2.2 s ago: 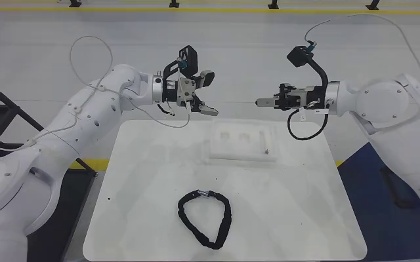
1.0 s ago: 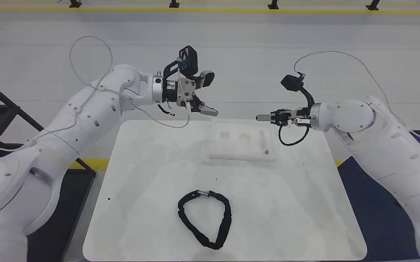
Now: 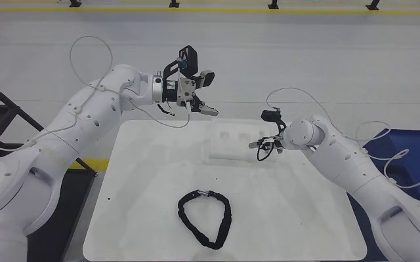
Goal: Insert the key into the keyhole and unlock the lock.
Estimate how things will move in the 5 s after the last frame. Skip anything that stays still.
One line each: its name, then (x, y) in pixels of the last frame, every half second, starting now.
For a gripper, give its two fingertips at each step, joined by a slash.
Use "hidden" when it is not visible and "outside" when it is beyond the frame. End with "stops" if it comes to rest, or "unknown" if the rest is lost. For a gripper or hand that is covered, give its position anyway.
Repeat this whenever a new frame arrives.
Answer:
small metal key: (266, 152) (266, 152) (266, 152) (266, 152) (266, 152) (266, 151) (266, 147) (260, 142) (259, 138) (268, 135) (274, 130)
robot's right gripper: (248, 146)/(277, 147) (248, 150)/(276, 153) (247, 151)/(275, 153) (247, 151)/(272, 150) (255, 153)/(267, 153) (260, 153)/(267, 153) (266, 151)/(266, 151) (266, 139)/(266, 139) (256, 140)/(256, 140) (271, 134)/(271, 134) (276, 131)/(276, 131)

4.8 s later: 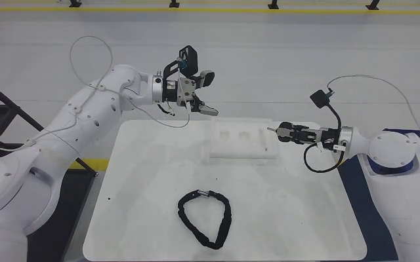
small metal key: (274, 130) (274, 130) (274, 130) (274, 130) (274, 130) (274, 130) (274, 130) (274, 130) (274, 130) (277, 136) (285, 156)
black chain lock: (205, 218) (205, 218) (205, 218) (205, 218) (205, 218) (205, 218) (205, 218) (206, 218) (209, 216) (217, 202) (227, 188)
robot's left gripper: (214, 76)/(218, 116) (209, 92)/(212, 131) (217, 138)/(212, 176) (217, 148)/(213, 186) (214, 149)/(212, 186) (206, 168)/(200, 205) (204, 176)/(196, 213) (206, 182)/(201, 206) (210, 189)/(209, 192) (228, 172)/(227, 176) (236, 165)/(235, 168)
robot's right gripper: (276, 131)/(276, 131) (276, 131)/(276, 131) (276, 131)/(276, 131) (276, 131)/(276, 131) (276, 131)/(276, 131) (276, 131)/(276, 131) (276, 131)/(276, 131) (276, 131)/(276, 131) (276, 131)/(276, 131) (275, 131)/(276, 131) (289, 159)/(289, 159)

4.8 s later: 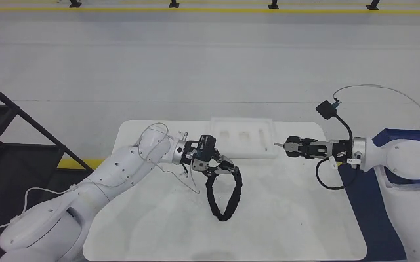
small metal key: (282, 145) (290, 172) (290, 178) (288, 179) (287, 176) (283, 174) (282, 171) (283, 170) (282, 170) (281, 171) (280, 174)
black chain lock: (224, 193) (230, 182) (236, 180) (241, 180) (251, 177) (258, 179) stops
robot's left gripper: (234, 167)/(233, 171) (242, 164)/(240, 168) (246, 166)/(245, 170) (248, 165)/(247, 169) (266, 163)/(265, 166) (273, 163)/(272, 166) stops
robot's right gripper: (283, 146)/(283, 146) (294, 175)/(294, 175) (294, 178)/(295, 178) (290, 179)/(290, 179) (286, 177)/(287, 177) (283, 174)/(283, 174) (281, 171)/(282, 171) (283, 171)/(284, 171) (282, 171)/(282, 171) (282, 171)/(282, 171) (280, 174)/(280, 174)

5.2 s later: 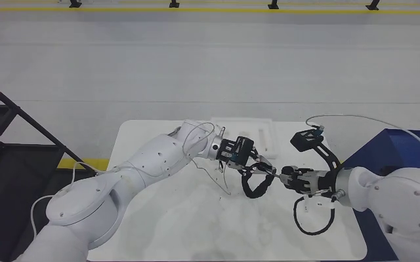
small metal key: (280, 177) (279, 176) (277, 176) (276, 176) (276, 176) (273, 176) (272, 174) (276, 184) (283, 202) stops
black chain lock: (258, 181) (257, 182) (257, 183) (257, 183) (257, 183) (257, 184) (255, 185) (252, 184) (249, 181) (241, 179) (238, 181)
robot's left gripper: (273, 168)/(272, 172) (272, 171)/(270, 175) (272, 171)/(270, 175) (272, 171)/(270, 175) (272, 172)/(270, 175) (272, 172)/(271, 175) (272, 173)/(270, 177) (268, 168)/(267, 172) (259, 161)/(259, 164) (248, 157)/(248, 160) (243, 162)/(243, 165)
robot's right gripper: (279, 177)/(280, 177) (278, 176)/(279, 176) (277, 176)/(278, 176) (276, 177)/(276, 177) (276, 177)/(276, 177) (272, 177)/(273, 177) (272, 174)/(272, 174) (267, 165)/(277, 162) (269, 161)/(281, 158) (281, 178)/(294, 177) (285, 194)/(301, 190)

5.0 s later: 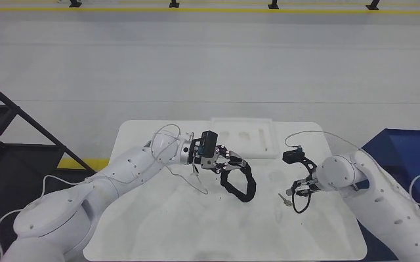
small metal key: (285, 200) (285, 200) (285, 200) (285, 200) (285, 200) (285, 200) (281, 195) (268, 184) (262, 161) (262, 146) (266, 145)
black chain lock: (238, 181) (227, 179) (220, 179) (220, 178) (220, 178) (220, 178) (216, 176) (207, 171) stops
robot's left gripper: (243, 162)/(243, 165) (235, 159)/(234, 163) (229, 158)/(228, 162) (229, 158)/(228, 162) (229, 158)/(228, 162) (229, 158)/(228, 162) (230, 158)/(230, 162) (217, 148)/(217, 152) (212, 150)/(212, 153) stops
robot's right gripper: (285, 194)/(301, 190) (286, 205)/(300, 196) (287, 208)/(300, 198) (288, 209)/(301, 197) (286, 210)/(301, 196) (290, 209)/(298, 201) (289, 204)/(289, 203) (272, 187)/(272, 187) (261, 159)/(262, 159) (261, 144)/(261, 144) (266, 144)/(267, 144)

